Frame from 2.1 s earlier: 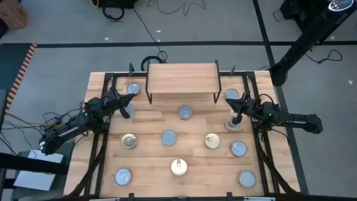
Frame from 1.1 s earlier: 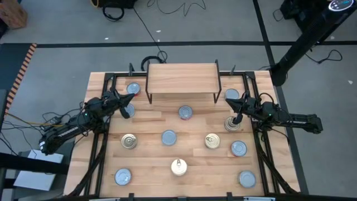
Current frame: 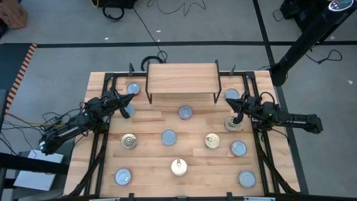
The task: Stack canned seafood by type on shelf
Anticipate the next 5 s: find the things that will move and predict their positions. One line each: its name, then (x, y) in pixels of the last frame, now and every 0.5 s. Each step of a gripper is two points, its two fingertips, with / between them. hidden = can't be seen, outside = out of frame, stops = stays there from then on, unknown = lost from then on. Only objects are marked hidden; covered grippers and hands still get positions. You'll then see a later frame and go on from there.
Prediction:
blue can with gold pull-tab lid: (212, 141) (212, 141) (212, 141) (212, 141) (212, 141) (212, 141) (206, 134) (205, 133) (201, 134) stops
robot's right gripper: (225, 100)/(226, 99) (225, 103)/(225, 103) (221, 108)/(221, 108) (215, 116)/(215, 116) (210, 127)/(210, 127) (210, 136)/(210, 136) (201, 125)/(201, 124) (214, 127)/(214, 127) (211, 134)/(211, 134) (207, 140)/(207, 138) (204, 140)/(204, 137)

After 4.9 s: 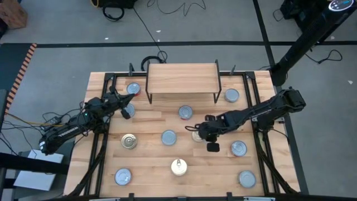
blue can with gold pull-tab lid: (199, 135) (199, 135) (199, 133) (199, 132) (194, 139) (192, 142) (193, 143) (195, 143) hidden (198, 135) (198, 135)
robot's right gripper: (204, 140)/(204, 137) (204, 142)/(204, 140) (204, 141)/(203, 139) (202, 139)/(202, 139) (194, 138)/(194, 138) (194, 133)/(194, 133) (195, 142)/(196, 137) (194, 147)/(196, 135) (197, 141)/(198, 130) (201, 144)/(200, 137) (200, 142)/(200, 139)

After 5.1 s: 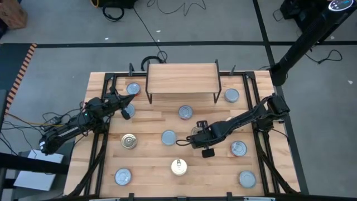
blue can with gold pull-tab lid: (198, 135) hidden hidden (187, 141) (187, 139) (190, 133) (191, 130) (192, 127) (194, 128) stops
robot's right gripper: (200, 142)/(200, 140) (198, 144)/(198, 144) (193, 143)/(193, 143) (188, 140)/(188, 140) (187, 137)/(187, 137) (190, 132)/(190, 131) (191, 126)/(191, 125) (194, 122)/(196, 116) (192, 127)/(193, 120) (192, 128)/(193, 121) (196, 131)/(198, 123)

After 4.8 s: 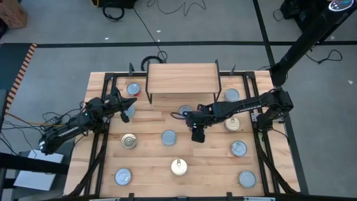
blue can with gold pull-tab lid: (195, 128) hidden hidden hidden (187, 108) (182, 79) (181, 71) stops
robot's right gripper: (193, 131)/(194, 123) (195, 131)/(198, 121) (196, 132)/(198, 123) (197, 133)/(198, 125) (190, 109)/(190, 101) (184, 81)/(184, 74) (184, 74)/(183, 68) (184, 75)/(184, 67) (182, 78)/(183, 68) (184, 78)/(186, 68) (185, 82)/(187, 73)

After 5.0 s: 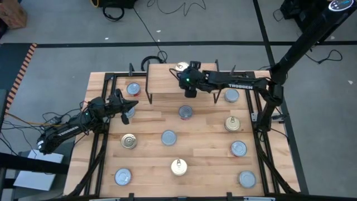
robot's left gripper: (139, 103)/(139, 103) (139, 104)/(139, 104) (140, 107)/(140, 107) (142, 109)/(142, 109) (143, 111)/(143, 111) (144, 116)/(144, 117) (148, 119)/(148, 120) (147, 130)/(147, 130) (140, 137)/(140, 137) (138, 139)/(138, 139) (133, 138)/(133, 138)
robot's right gripper: (185, 82)/(187, 73) (182, 98)/(182, 97) (180, 119)/(180, 119) (194, 123)/(194, 123) (194, 127)/(194, 126) stops

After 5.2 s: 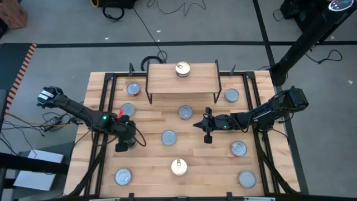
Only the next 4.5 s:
silver can with ridged lid: (129, 141) (133, 142) (135, 142) stops
robot's left gripper: (130, 137)/(130, 137) (135, 137)/(135, 138) (138, 140)/(138, 140) (143, 138)/(143, 138) (156, 142)/(156, 142) (164, 143)/(164, 144) (165, 142)/(164, 145) (165, 139)/(164, 143) stops

